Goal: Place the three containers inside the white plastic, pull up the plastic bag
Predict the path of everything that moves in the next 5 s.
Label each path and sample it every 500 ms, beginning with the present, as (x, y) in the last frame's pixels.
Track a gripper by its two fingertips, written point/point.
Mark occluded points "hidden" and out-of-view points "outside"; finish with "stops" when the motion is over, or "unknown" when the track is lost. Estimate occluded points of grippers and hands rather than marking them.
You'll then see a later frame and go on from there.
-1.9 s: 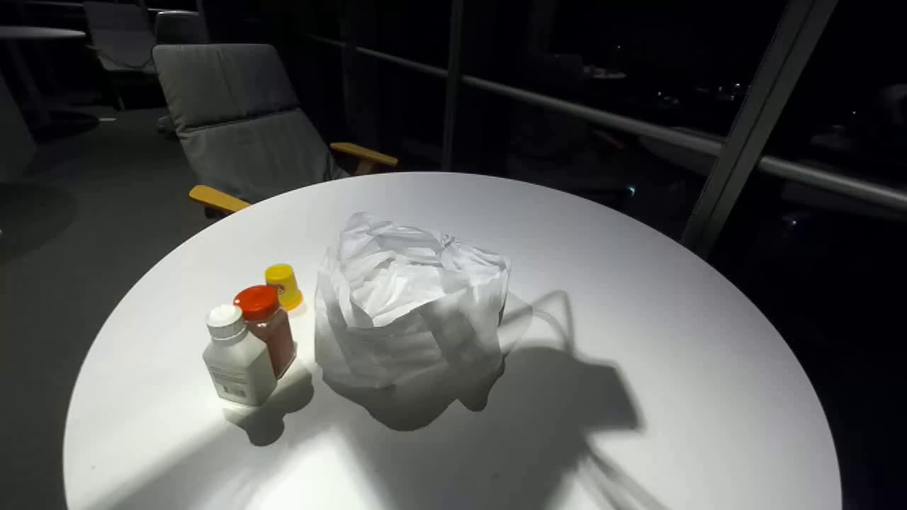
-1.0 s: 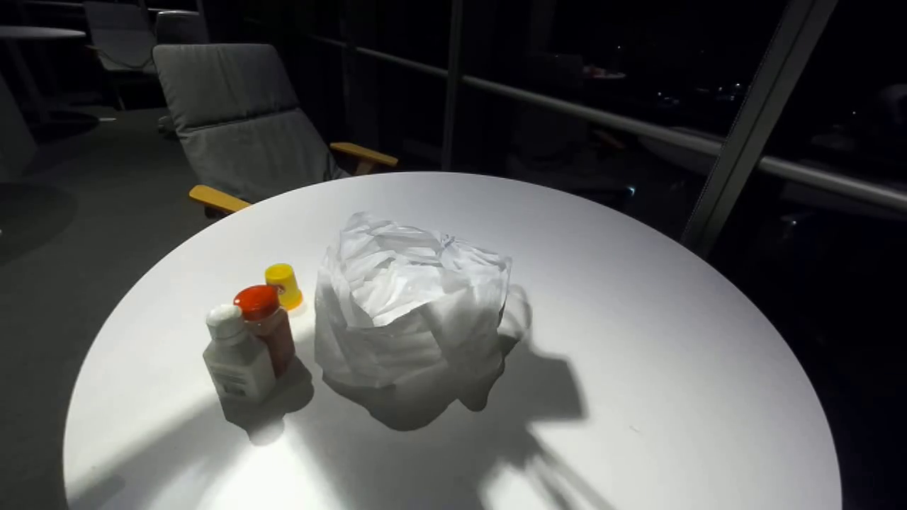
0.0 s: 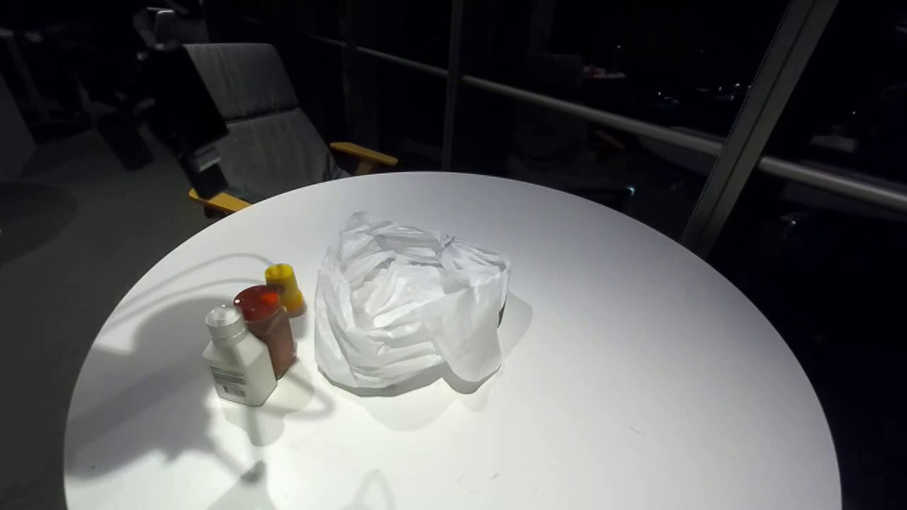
spice jar with red lid: (266, 331) (266, 331) (266, 331) (268, 332) (271, 333) (276, 335) (283, 315) (313, 201) (355, 226) (396, 250) (429, 268)
gripper: (218, 186)/(147, 163) (212, 274)/(145, 248) (240, 307)/(179, 278) (273, 309)/(214, 281) (283, 317)/(229, 289) (288, 322)/(255, 306) (289, 309)/(263, 293) (328, 174)/(305, 163) (395, 185)/(374, 176) (419, 239)/(402, 226) (441, 257)/(425, 242)

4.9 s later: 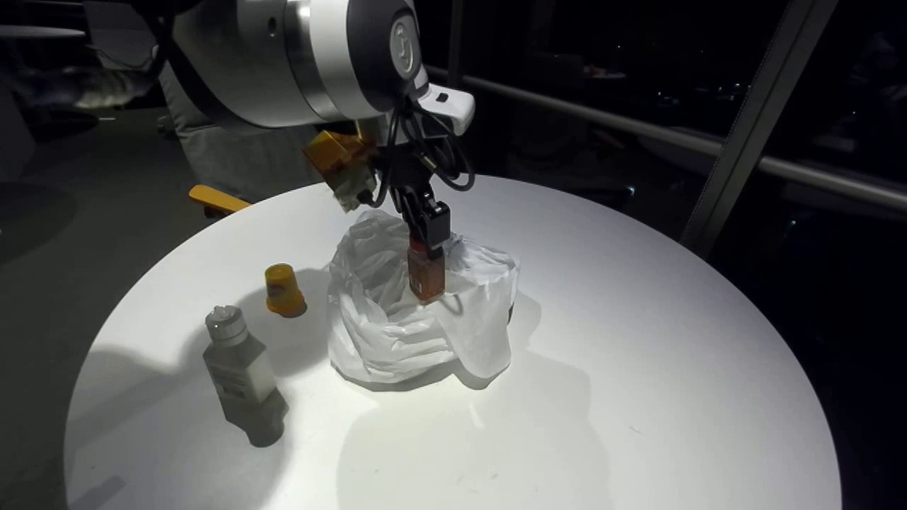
white bottle: (240, 357) (240, 357) (240, 357) (240, 357) (240, 357) (240, 357) (240, 357) (243, 363) (251, 387) (244, 394) (244, 394)
gripper: (435, 256)/(420, 241) (450, 221)/(421, 199) (400, 171)/(351, 154) (302, 253)/(247, 215) (230, 312)/(180, 265) (225, 319)/(172, 276) (237, 342)/(186, 301) (266, 336)/(230, 310) (266, 347)/(258, 343) (275, 317)/(255, 305) (279, 314)/(222, 291)

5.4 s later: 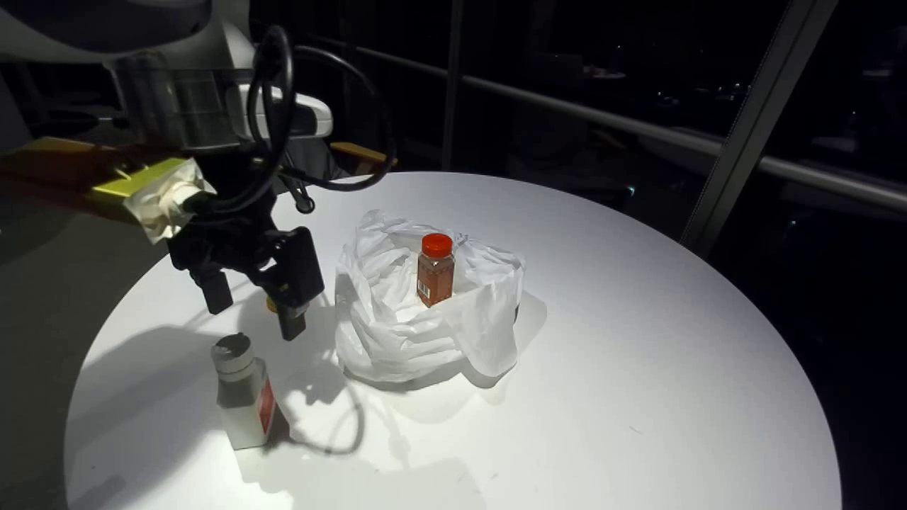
white bottle: (244, 394) (244, 394) (244, 393) (262, 363) (332, 239) (380, 217) (405, 258) (391, 283) (383, 281) stops
gripper: (294, 331)/(225, 309) (297, 362)/(220, 341) (274, 373)/(215, 358) (265, 360)/(233, 351) (336, 197)/(307, 191) (381, 197)/(358, 193) (410, 232)/(387, 228) (440, 203)/(385, 197) (335, 158)/(289, 143) (276, 216)/(254, 185) (265, 274)/(253, 238)

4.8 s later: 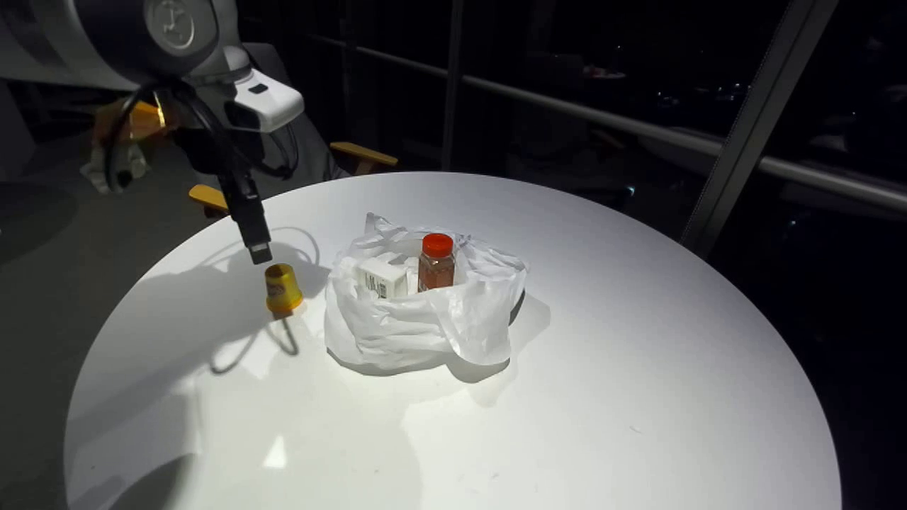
small yellow tub: (283, 288) (283, 288) (283, 287) (283, 284) (314, 243) (397, 189) (426, 240) (433, 242) (421, 253) (403, 280) (405, 297)
gripper: (264, 257)/(248, 222) (277, 276)/(266, 242) (280, 286)/(272, 253) (282, 285)/(279, 269) (312, 231)/(308, 219) (403, 185)/(394, 173) (429, 236)/(418, 222) (437, 238)/(423, 224) (427, 248)/(410, 232) (406, 273)/(388, 257) (416, 270)/(382, 238)

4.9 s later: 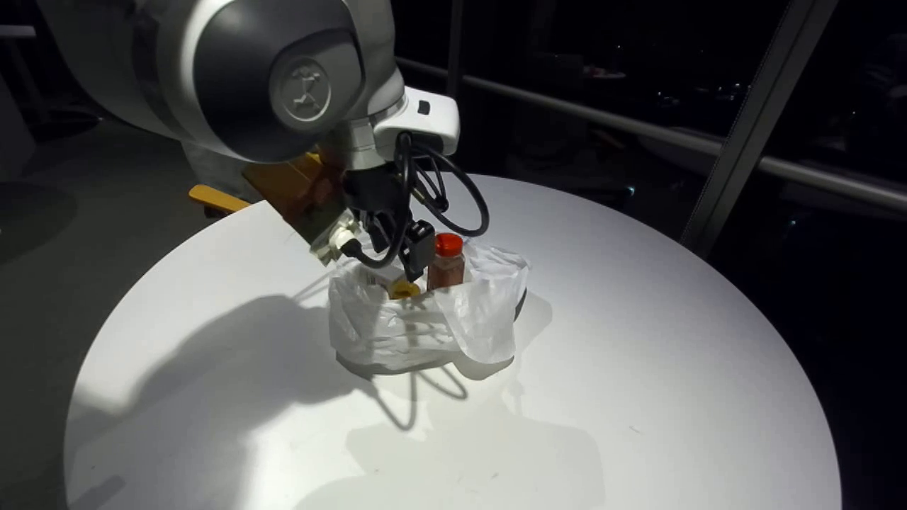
white plastic bag: (428, 296) (428, 296) (428, 296) (428, 296) (428, 296) (428, 296) (428, 296) (428, 296) (425, 286) (425, 247) (422, 234)
gripper: (413, 276)/(383, 250) (426, 266)/(394, 221) (418, 304)/(410, 242) (451, 345)/(459, 281) (439, 385)/(462, 321) (438, 365)/(470, 313) (445, 339)/(460, 322) (468, 322)/(468, 321) (473, 255)/(473, 254) (460, 135)/(460, 135) (411, 64)/(411, 64)

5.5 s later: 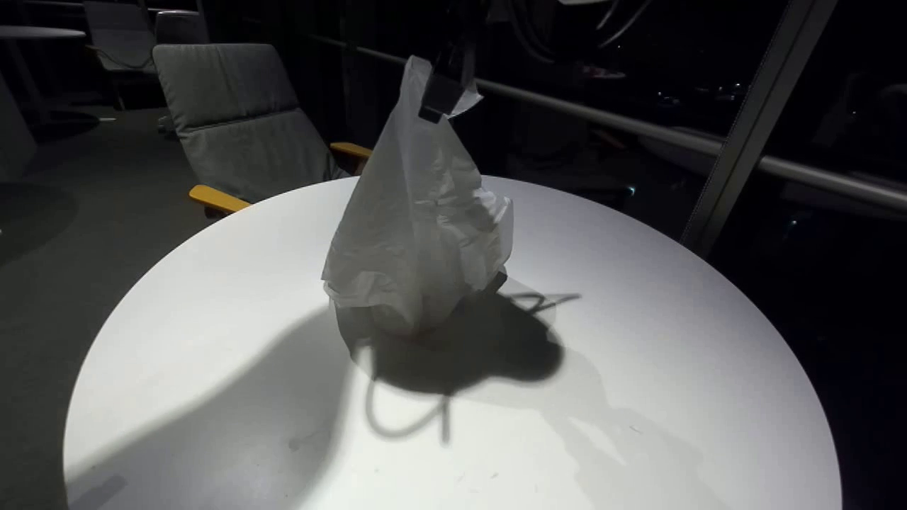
gripper: (430, 120)/(440, 86) (414, 95)/(409, 40) outside (270, 80)/(241, 81) (328, 191)/(298, 181) (354, 200)/(316, 197) (370, 199)/(324, 210) (414, 217)/(368, 236) (421, 232)/(386, 248) (378, 233)/(371, 237) (354, 233)/(349, 236)

